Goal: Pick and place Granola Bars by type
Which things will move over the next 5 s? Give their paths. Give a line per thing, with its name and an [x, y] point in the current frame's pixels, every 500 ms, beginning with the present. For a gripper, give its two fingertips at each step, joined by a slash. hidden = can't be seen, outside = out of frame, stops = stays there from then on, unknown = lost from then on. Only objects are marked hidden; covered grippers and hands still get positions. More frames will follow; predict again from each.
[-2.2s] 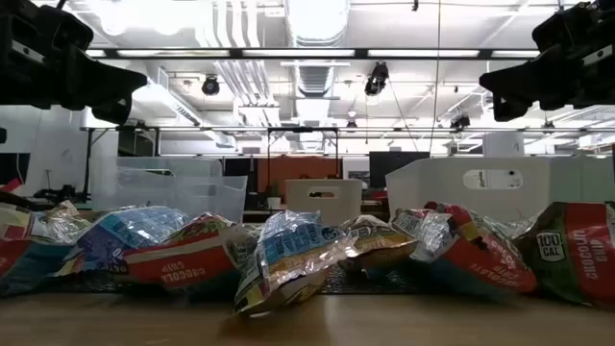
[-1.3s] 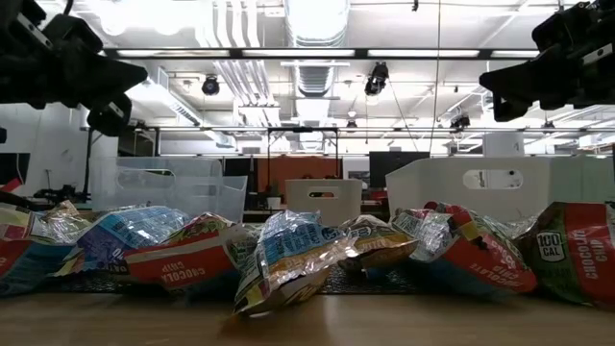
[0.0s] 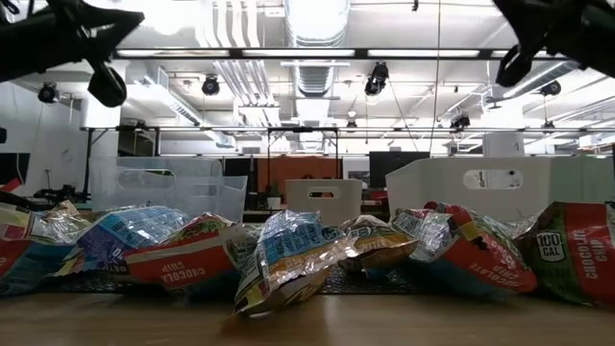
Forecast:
robot's left gripper: [143, 10]/[143, 10] outside outside outside outside [166, 11]/[166, 11] [164, 33]/[164, 33] [157, 60]/[157, 60] [155, 89]/[155, 89] [151, 108]/[151, 108] [150, 110]/[150, 110]

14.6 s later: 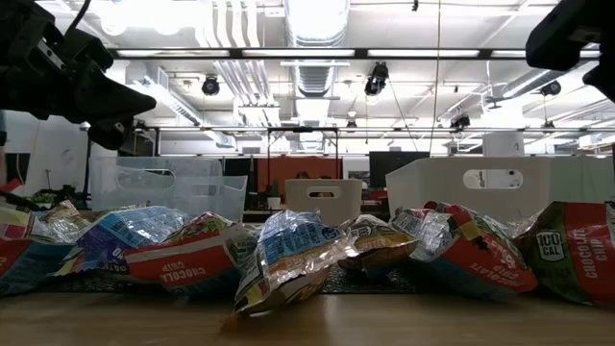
red and blue wrapped granola bar: hidden hidden hidden hidden hidden hidden [607, 171] [570, 53] [449, 7] [286, 27] [250, 52]
robot's right gripper: outside outside outside outside outside outside outside [595, 24]/[573, 27] outside [283, 43]/[281, 47] [248, 73]/[246, 74]

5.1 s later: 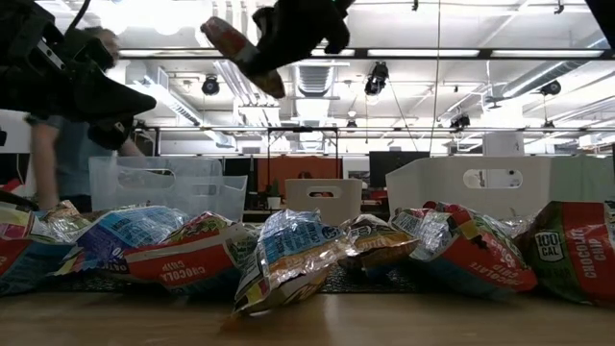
red and blue wrapped granola bar: [243, 57] [247, 62] [234, 63] [208, 78] [190, 92] [187, 105] [189, 117] [191, 130] [191, 139] [185, 135] [191, 135]
robot's right gripper: [249, 76]/[247, 75] [251, 80]/[247, 77] [233, 83]/[230, 79] [220, 98]/[217, 94] [186, 111]/[184, 106] [190, 128]/[187, 123] [187, 139]/[184, 134] [192, 143]/[187, 135] [194, 147]/[186, 134] [194, 146]/[189, 137] [201, 148]/[201, 145]

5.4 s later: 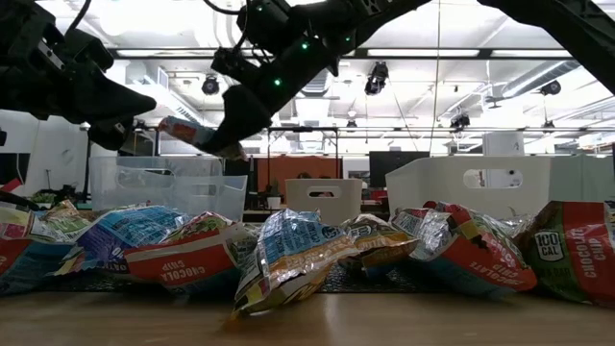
red and blue wrapped granola bar: [202, 137] [207, 136] [207, 143] [203, 174] [200, 214] stops
robot's right gripper: [208, 148]/[210, 147] [211, 145]/[214, 147] [206, 147]/[209, 149] [203, 145]/[210, 149] [199, 143]/[207, 149] [216, 130]/[217, 130] [295, 63]/[295, 63] outside outside outside outside

